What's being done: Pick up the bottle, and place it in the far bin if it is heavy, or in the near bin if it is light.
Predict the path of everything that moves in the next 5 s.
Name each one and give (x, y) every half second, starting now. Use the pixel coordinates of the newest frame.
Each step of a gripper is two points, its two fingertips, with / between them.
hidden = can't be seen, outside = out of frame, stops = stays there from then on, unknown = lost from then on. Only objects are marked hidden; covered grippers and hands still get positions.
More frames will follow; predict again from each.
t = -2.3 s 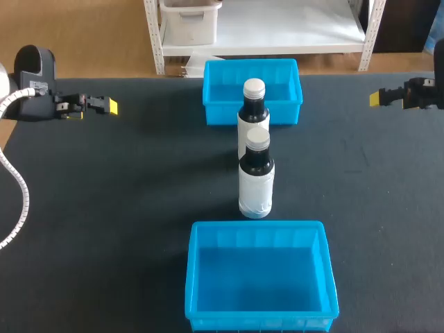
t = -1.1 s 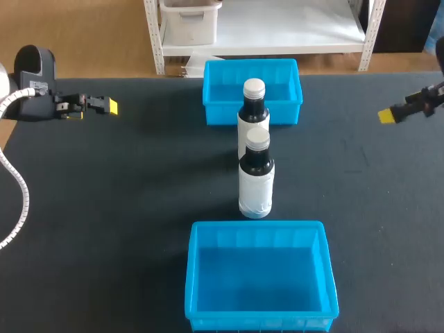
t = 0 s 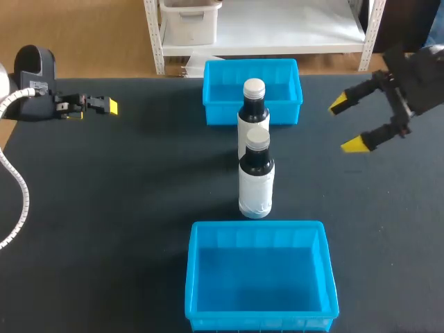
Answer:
dark bottle with white label and cap: (257, 175) (257, 175) (257, 175) (257, 175) (257, 175) (257, 175) (257, 175) (257, 172) (259, 158) (247, 165) (237, 205)
robot's right gripper: (344, 147)/(333, 112) (300, 161)/(297, 128) (272, 169)/(271, 136) (257, 171)/(255, 138) (249, 172)/(248, 139) (248, 172)/(247, 140) (249, 167)/(248, 143) (250, 163)/(249, 147) (253, 143)/(252, 126) (241, 154)/(237, 133) (234, 201)/(226, 178)

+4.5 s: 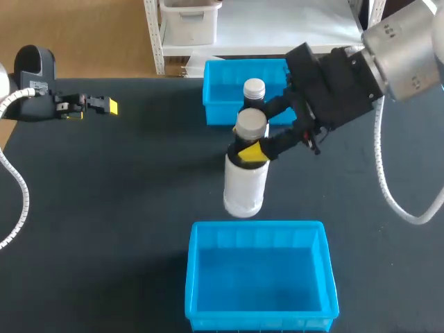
dark bottle with white label and cap: (247, 165) (237, 205) (229, 234) (228, 244) stops
robot's right gripper: (241, 154)/(237, 133) (234, 201)/(226, 178) (221, 229)/(212, 208) (223, 240)/(213, 219) (223, 241)/(213, 221) (233, 248)/(214, 210) (287, 213)/(276, 174) (318, 152)/(313, 117) (294, 126)/(291, 96) (272, 111)/(268, 85) (259, 112)/(255, 86)

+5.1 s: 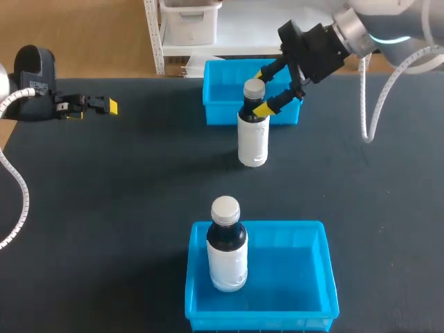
dark bottle with white label and cap: (253, 125) (253, 125) (253, 125) (253, 125) (257, 116) (275, 104) (285, 139) (291, 187) (294, 221) (291, 236) (289, 249)
robot's right gripper: (256, 113)/(252, 87) (250, 116)/(246, 91) (249, 117)/(245, 92) (247, 112)/(245, 100) (248, 105)/(246, 93) (270, 85)/(266, 71) (287, 120)/(278, 104) (289, 179)/(278, 160) (289, 216)/(281, 194) (287, 237)/(279, 215) (284, 243)/(276, 221)

